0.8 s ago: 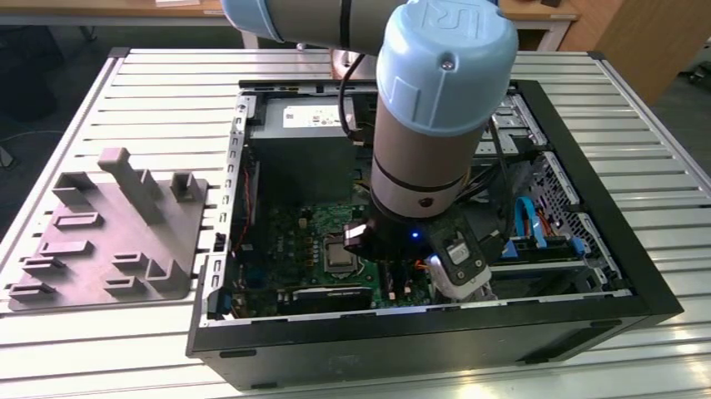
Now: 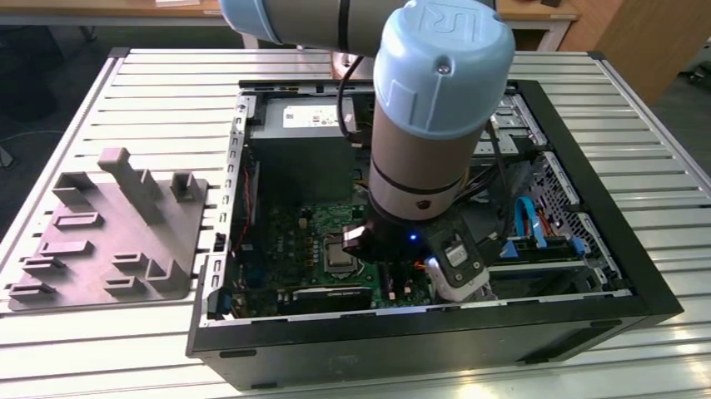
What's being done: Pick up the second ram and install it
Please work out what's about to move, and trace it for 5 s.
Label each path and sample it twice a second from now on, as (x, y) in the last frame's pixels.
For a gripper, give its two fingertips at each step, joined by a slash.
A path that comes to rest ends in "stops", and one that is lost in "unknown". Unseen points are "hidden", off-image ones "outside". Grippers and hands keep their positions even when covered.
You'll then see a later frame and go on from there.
gripper: (395, 272)/(395, 272) (395, 272)/(395, 272) (394, 273)/(394, 273) (394, 274)/(394, 274) (394, 274)/(394, 274) (394, 274)/(394, 274) (395, 269)/(395, 269) (397, 264)/(397, 264) (397, 261)/(397, 261) (397, 258)/(397, 258) (395, 247)/(395, 247)

